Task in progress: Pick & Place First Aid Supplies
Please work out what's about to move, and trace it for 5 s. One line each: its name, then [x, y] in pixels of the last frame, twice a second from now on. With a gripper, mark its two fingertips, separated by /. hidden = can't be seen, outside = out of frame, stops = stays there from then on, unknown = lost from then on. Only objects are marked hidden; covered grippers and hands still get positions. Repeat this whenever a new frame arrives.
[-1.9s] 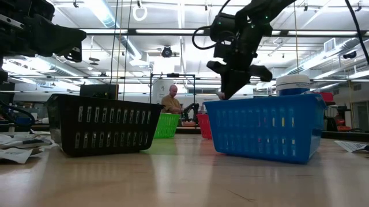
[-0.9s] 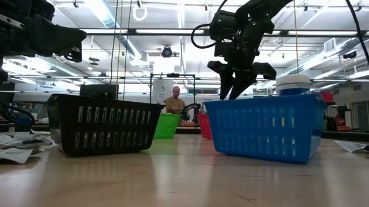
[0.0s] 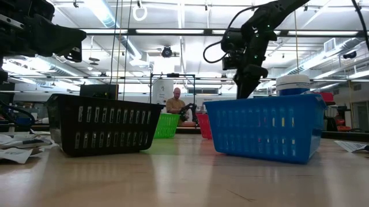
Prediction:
robot's right gripper: [241, 102]/[238, 102] [255, 111]/[250, 111] [253, 123]/[250, 123] [254, 133]/[253, 132] [256, 136]/[254, 135] [255, 136]/[255, 136] [254, 136]/[254, 136] [248, 126]/[248, 126] [245, 116]/[245, 116] [247, 121]/[250, 122] [243, 126]/[246, 128]

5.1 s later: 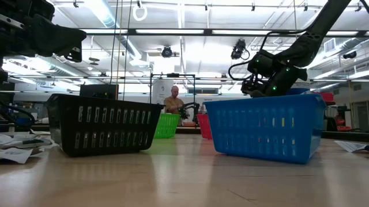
robot's right gripper: [242, 126]/[245, 128] [244, 131]/[246, 131] [248, 136]/[249, 134] [248, 136]/[249, 135] [249, 136]/[249, 135] [249, 136]/[249, 136] [249, 136]/[249, 136] [247, 122]/[247, 122] [245, 101]/[245, 101] [245, 95]/[245, 95] [247, 110]/[247, 110]

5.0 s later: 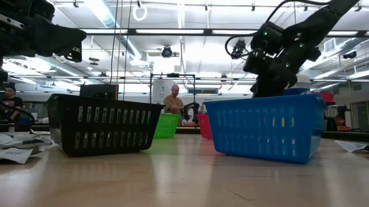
robot's right gripper: [247, 110]/[247, 110] [246, 112]/[245, 113] [255, 87]/[251, 92] [285, 79]/[273, 86] [328, 79]/[301, 87] [326, 59]/[300, 71] outside/[335, 88] outside/[327, 107] outside/[335, 129] outside/[335, 139] outside/[337, 148]

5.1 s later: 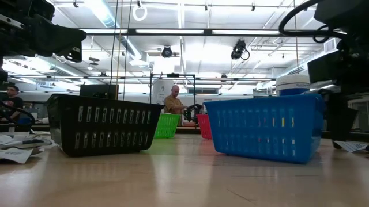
white and blue printed packet: [355, 147] [353, 146] [356, 144] [353, 111] [325, 69] [286, 72] [278, 133] [278, 146] stops
robot's right gripper: outside/[338, 148] outside/[345, 150] outside/[349, 145] outside/[348, 122] [346, 59]/[319, 70] [295, 73]/[273, 80] [302, 74]/[268, 85] outside/[325, 53] outside outside outside

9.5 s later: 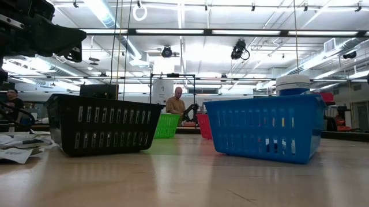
white gauze packet: hidden hidden hidden hidden hidden hidden hidden [334, 70] [277, 28] [273, 71] [277, 141]
robot's right gripper: outside outside outside outside outside outside outside [348, 69]/[348, 69] [291, 27]/[291, 27] [285, 68]/[284, 68] [288, 72]/[283, 73]

